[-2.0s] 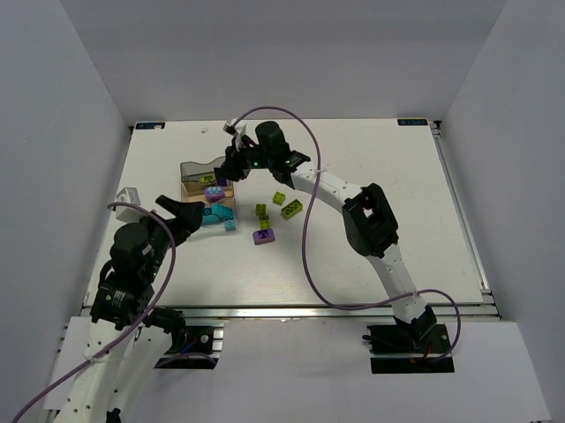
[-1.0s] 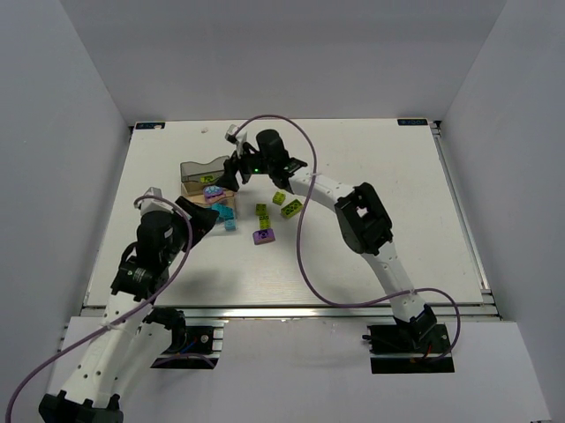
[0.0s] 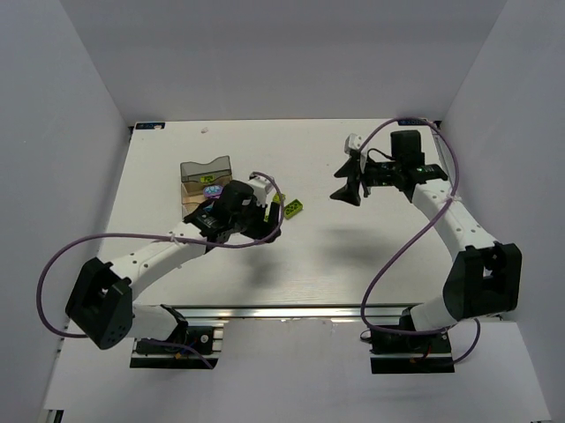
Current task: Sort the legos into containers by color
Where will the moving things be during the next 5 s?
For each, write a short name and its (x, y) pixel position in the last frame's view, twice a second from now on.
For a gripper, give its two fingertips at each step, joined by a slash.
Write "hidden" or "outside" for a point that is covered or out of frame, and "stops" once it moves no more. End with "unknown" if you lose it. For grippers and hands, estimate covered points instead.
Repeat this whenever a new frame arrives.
purple brick: hidden (264, 236) hidden hidden (264, 236) hidden hidden hidden (206, 192) (201, 194) (198, 197)
robot's left gripper: (260, 224)/(280, 232) (269, 223)/(284, 234) (258, 226)/(271, 239) (257, 231)/(268, 244) (264, 233)/(272, 240) (260, 215)/(269, 218) (226, 189)/(237, 192) (208, 185)/(216, 191) (197, 185)/(205, 192) (191, 182)/(205, 193) (192, 172)/(218, 181)
robot's right gripper: (329, 196)/(333, 176) (340, 203)/(346, 184) (342, 201)/(349, 183) (343, 202)/(350, 185) (343, 201)/(349, 187) (345, 194)/(346, 193) (345, 195)/(345, 194) (345, 197)/(345, 196) (344, 198)/(345, 197) (344, 199)/(345, 197) (331, 205)/(337, 181)

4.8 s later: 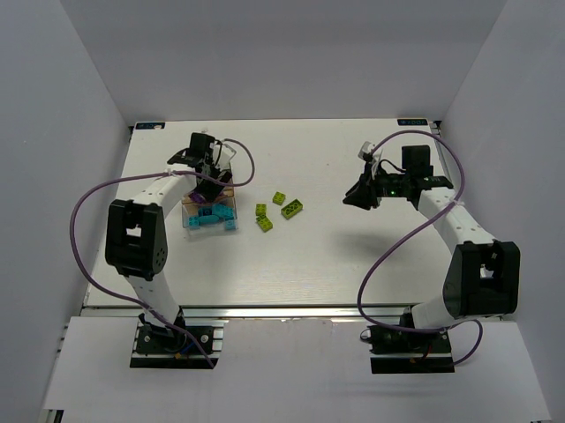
long lime green brick: (291, 209) (291, 209) (291, 209) (291, 209) (291, 209) (291, 210) (288, 208) (249, 199) (224, 205) (223, 214) (212, 224)
robot's left gripper: (188, 179)/(209, 195) (185, 179)/(214, 176) (185, 215)/(210, 202) (184, 223)/(207, 207) (184, 228)/(207, 212) (184, 227)/(206, 211) (182, 223)/(204, 207) (184, 221)/(204, 203) (186, 223)/(205, 205) (186, 223)/(205, 206) (206, 213)/(210, 210)
robot's right gripper: (342, 201)/(346, 194) (326, 216)/(320, 189) (308, 219)/(294, 199) (306, 215)/(292, 196) (300, 216)/(288, 198) (297, 213)/(291, 204) (291, 213)/(288, 204) (244, 202)/(245, 193) (222, 213)/(224, 205) (221, 212)/(225, 197) (232, 209)/(238, 185)

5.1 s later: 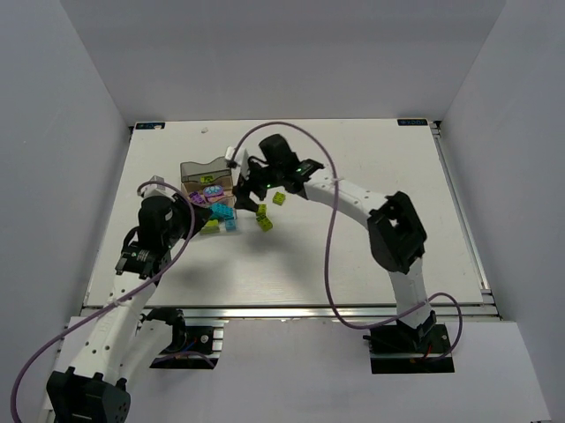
small lime green brick: (265, 224) (265, 224) (265, 224) (265, 224) (267, 225) (274, 229) hidden (203, 211) (198, 213) (193, 219) (192, 220)
robot's left gripper: (207, 213)/(210, 210) (247, 213)/(263, 205) (250, 219)/(272, 209) (256, 221)/(275, 214) (259, 222)/(272, 218) (269, 225)/(278, 222) (249, 202)/(259, 198) (196, 205)/(205, 199) (188, 210)/(198, 206) (182, 215)/(198, 208) (176, 206)/(201, 193)
robot's right gripper: (235, 205)/(241, 182) (302, 190)/(311, 173) (327, 193)/(342, 175) (327, 193)/(343, 176) (328, 193)/(344, 175) (328, 196)/(343, 178) (331, 199)/(334, 192) (330, 201)/(334, 193) (329, 202)/(334, 193) (329, 203)/(335, 192) (317, 202)/(323, 190)

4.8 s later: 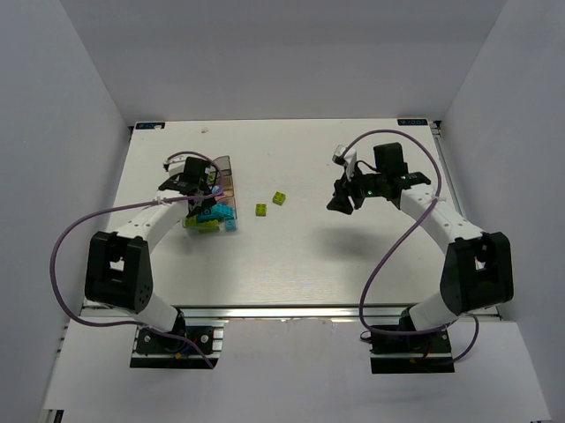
small lime green brick: (279, 198) (279, 198) (279, 198) (279, 198) hidden hidden (262, 176) (239, 189) (224, 202) (222, 216) (222, 220)
robot's left gripper: (178, 215)/(201, 205) (178, 210)/(203, 194) (181, 225)/(202, 207) (179, 229)/(199, 209) (179, 232)/(199, 212) (178, 234)/(197, 214) (178, 234)/(197, 214) (171, 234)/(191, 214) (170, 238)/(189, 217) (176, 234)/(196, 215) (210, 214)/(228, 203)
robot's right gripper: (326, 207)/(332, 196) (299, 197)/(310, 178) (282, 203)/(293, 185) (281, 210)/(291, 196) (278, 206)/(286, 194) (279, 203)/(284, 196) (264, 184)/(267, 176) (237, 196)/(237, 187) (225, 211)/(225, 201) (223, 219)/(224, 195) (268, 171)/(274, 150)

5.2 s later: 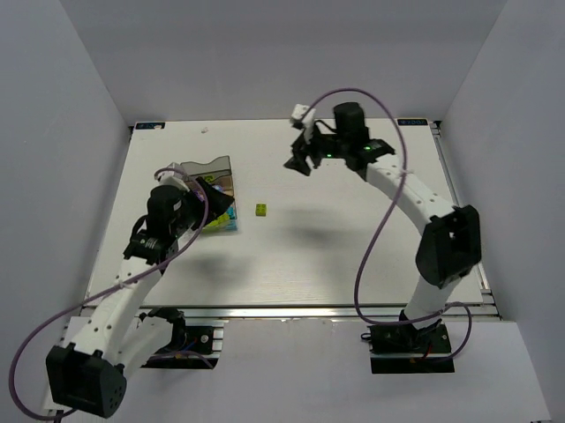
small lime green brick: (260, 210) (260, 210) (260, 210) (260, 210) (263, 209) (259, 200) hidden (227, 208) (229, 213) stops
robot's left gripper: (214, 209)/(233, 198) (253, 192)/(277, 189) (250, 203)/(273, 204) (252, 208)/(271, 210) (259, 208)/(269, 208) (254, 195)/(264, 194) (224, 210)/(234, 207) (217, 207)/(228, 204) (211, 203)/(237, 196) (207, 185)/(234, 176) (202, 183)/(229, 175)
robot's right gripper: (284, 166)/(291, 148) (339, 180)/(343, 176) (335, 187)/(343, 180) (336, 187)/(344, 180) (337, 188)/(345, 181) (338, 191)/(344, 185) (337, 192)/(342, 187) (336, 193)/(341, 188) (336, 195)/(341, 190) (340, 195)/(355, 178) (366, 173)/(389, 163)

